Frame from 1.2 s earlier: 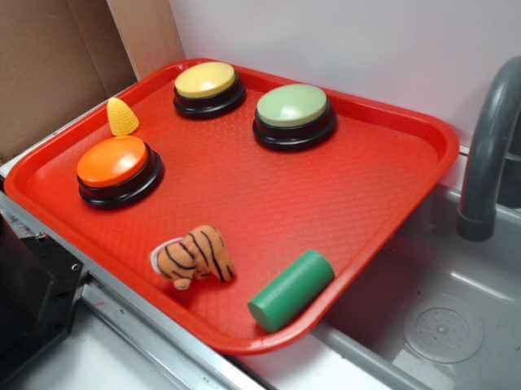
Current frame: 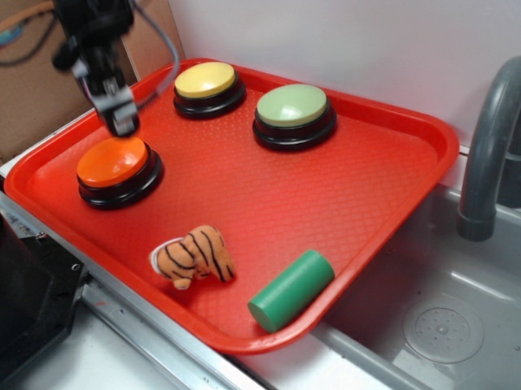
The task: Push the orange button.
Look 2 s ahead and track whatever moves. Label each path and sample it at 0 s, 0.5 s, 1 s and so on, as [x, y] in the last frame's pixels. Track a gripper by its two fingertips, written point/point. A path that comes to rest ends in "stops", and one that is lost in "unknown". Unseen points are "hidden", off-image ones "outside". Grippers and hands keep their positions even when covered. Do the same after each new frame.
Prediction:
robot's right gripper: [113, 110]/[134, 137] [126, 145]/[145, 175] [91, 103]/[113, 134] [75, 67]/[96, 99] [78, 50]/[98, 82]

